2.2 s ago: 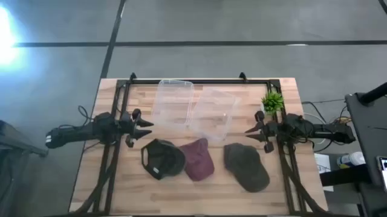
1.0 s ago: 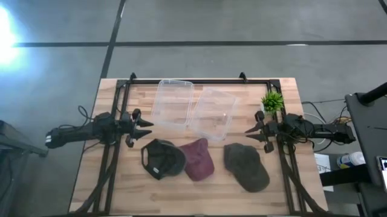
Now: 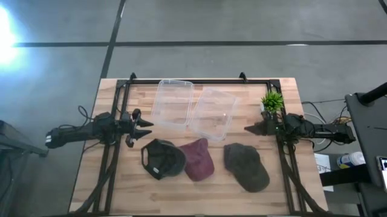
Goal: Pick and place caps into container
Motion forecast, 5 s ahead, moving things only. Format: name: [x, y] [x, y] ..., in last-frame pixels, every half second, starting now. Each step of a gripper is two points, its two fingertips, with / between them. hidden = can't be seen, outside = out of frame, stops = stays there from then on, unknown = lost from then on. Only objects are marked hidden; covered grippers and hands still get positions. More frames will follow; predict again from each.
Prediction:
dark gray cap: [246, 166] [246, 166] [246, 166] [246, 166] [246, 166] [241, 159] [239, 150] [237, 148] [227, 130] [227, 105] [224, 115]
robot's right gripper: [245, 128]/[244, 129] [249, 145]/[250, 144] [258, 170]/[258, 163] [273, 194]/[272, 185] [264, 188]/[265, 179] [249, 181]/[250, 173] [241, 169]/[242, 167] [246, 168]/[247, 168] [251, 126]/[251, 125] [238, 103]/[238, 103] [232, 109]/[234, 108]

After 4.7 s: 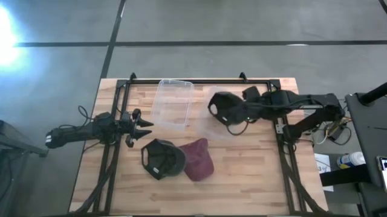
dark gray cap: [230, 109] [220, 118] [219, 119] [219, 119] [219, 119] [219, 119] [219, 119] [219, 119] [220, 119] [221, 121] [222, 123]
black cap: [163, 159] [163, 159] [163, 159] [163, 159] [163, 159] [163, 159] [168, 154] [192, 127] [212, 107] [220, 109] [225, 118]
clear plastic container: [219, 113] [221, 115] [221, 115] [221, 115] [221, 115] [221, 115] [221, 115] [221, 115] [221, 116] [223, 117] [225, 118]
robot's left gripper: [153, 125]/[152, 131] [153, 125]/[152, 131] [153, 125]/[152, 131] [150, 124]/[147, 126] [149, 120]/[146, 119] [150, 124]/[146, 124] stops
robot's right gripper: [241, 106]/[241, 106] [229, 112]/[233, 110] [219, 133]/[225, 127] [214, 146]/[221, 141] [193, 159]/[200, 154] [178, 161]/[185, 156] [181, 157]/[182, 157] [227, 116]/[227, 116] [237, 104]/[237, 104] [240, 120]/[240, 120] [232, 116]/[236, 113]

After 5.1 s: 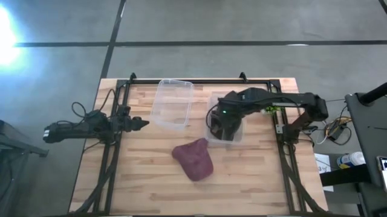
maroon cap: [195, 159] [195, 159] [195, 159] [193, 155] [190, 149] [187, 143] [183, 147] [182, 118] [177, 94] [183, 107] [183, 108]
clear plastic container: [172, 104] [172, 104] [172, 104] [172, 104] [172, 104] [172, 103] [171, 101] [172, 101] [173, 101] [182, 104] [183, 104]
robot's left gripper: [150, 123]/[146, 123] [155, 127]/[152, 128] [155, 140]/[154, 143] [161, 150]/[161, 155] [166, 151]/[166, 157] [166, 150]/[167, 155] [167, 148]/[168, 153] [165, 142]/[166, 148] [158, 120]/[161, 126] [159, 122]/[161, 127] [161, 127]/[162, 133]
robot's right gripper: [231, 115]/[237, 111] [221, 157]/[221, 146] [217, 182]/[215, 172] [204, 182]/[202, 174] [198, 170]/[198, 163] [194, 152]/[195, 148] [193, 150]/[193, 150] [205, 108]/[205, 108] [192, 96]/[192, 95] [192, 101]/[194, 100] [196, 111]/[200, 106]

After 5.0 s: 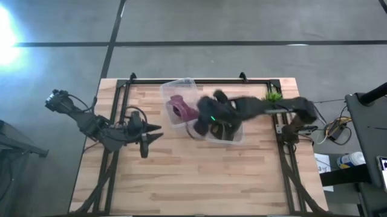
robot's left gripper: [161, 127]/[162, 133] [171, 140]/[171, 145] [164, 125]/[163, 129] [163, 120]/[162, 124] [161, 129]/[161, 133] [153, 125]/[153, 130] stops
robot's right gripper: [196, 111]/[200, 106] [225, 141]/[227, 136] [241, 138]/[240, 134] [244, 128]/[243, 124] [240, 132]/[239, 129] [241, 128]/[240, 124] [244, 124]/[243, 120] [244, 127]/[243, 122] [252, 136]/[250, 131] [247, 140]/[245, 135] [247, 140]/[245, 135]

